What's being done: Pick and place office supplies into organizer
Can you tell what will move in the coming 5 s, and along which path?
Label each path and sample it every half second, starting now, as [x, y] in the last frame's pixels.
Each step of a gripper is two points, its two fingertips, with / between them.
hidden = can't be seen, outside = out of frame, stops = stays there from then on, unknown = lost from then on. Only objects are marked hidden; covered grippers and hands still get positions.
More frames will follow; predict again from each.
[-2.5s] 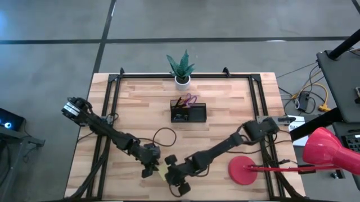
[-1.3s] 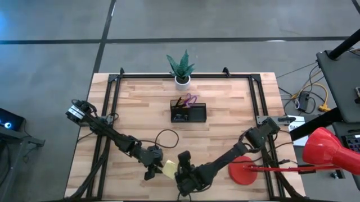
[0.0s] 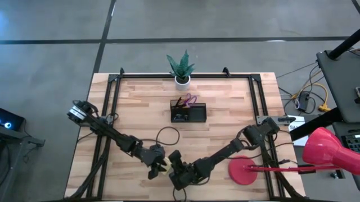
yellow sticky note pad: [166, 166] [166, 160] [167, 156] [168, 155] [168, 156] [167, 156] [167, 157] [166, 156] [166, 155] [168, 152] [188, 131]
robot's left gripper: [167, 166]/[167, 171] [168, 168]/[167, 173] [161, 158]/[160, 163] [163, 157]/[163, 161] [165, 153]/[165, 158] [165, 154]/[165, 159] [164, 156]/[165, 161] [166, 157]/[166, 162] [166, 157]/[166, 162] [169, 156]/[169, 160] [163, 144]/[161, 149]
robot's right gripper: [172, 165]/[171, 165] [171, 161]/[171, 161] [179, 144]/[179, 144] [183, 159]/[183, 159] [176, 164]/[175, 162] [180, 165]/[177, 159] [176, 162]/[172, 157] [173, 155]/[169, 150] [173, 155]/[171, 154] [174, 151]/[174, 151] [194, 133]/[194, 133]

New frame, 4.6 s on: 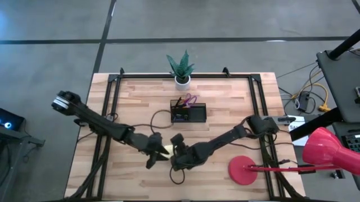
yellow sticky note pad: [168, 151] [193, 126] [196, 117] [199, 108] [199, 107] [198, 108] [199, 111] [199, 110] [197, 112] stops
robot's left gripper: [169, 154]/[168, 158] [161, 142]/[159, 147] [159, 139]/[157, 144] [159, 134]/[158, 138] [159, 132]/[159, 136] [160, 130]/[160, 134] [160, 128]/[160, 132] [160, 125]/[161, 129] [160, 125]/[161, 129] [160, 126]/[161, 130] [161, 129]/[160, 132]
robot's right gripper: [176, 149]/[176, 149] [200, 129]/[200, 129] [208, 119]/[208, 119] [204, 109]/[204, 109] [205, 109]/[205, 109] [204, 110]/[204, 110] [209, 114]/[209, 114] [207, 114]/[207, 114] [203, 115]/[203, 115] [199, 119]/[199, 119] [202, 115]/[202, 115]

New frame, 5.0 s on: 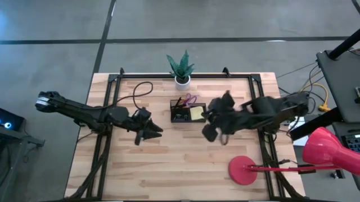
robot's left gripper: [161, 129]/[160, 132] [155, 138]/[151, 143] [158, 126]/[155, 131] [150, 116]/[147, 120] [141, 115]/[139, 119] [139, 112]/[136, 116] [136, 114]/[133, 117] [132, 124]/[128, 127] [132, 124]/[127, 127] [134, 124]/[130, 128] [138, 127]/[134, 131]
robot's right gripper: [202, 115]/[202, 115] [192, 138]/[192, 138] [218, 120]/[218, 120] [235, 119]/[235, 119] [235, 116]/[235, 116] [238, 109]/[238, 109] [233, 113]/[233, 113] [228, 117]/[228, 117] stops

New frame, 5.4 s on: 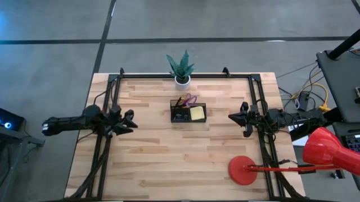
robot's left gripper: [137, 127]/[134, 130] [141, 124]/[139, 129] [141, 118]/[141, 124] stops
robot's right gripper: [228, 116]/[228, 116] [228, 116]/[228, 116] [228, 116]/[228, 116] [228, 116]/[228, 116] [228, 116]/[228, 116] [230, 127]/[230, 127] stops

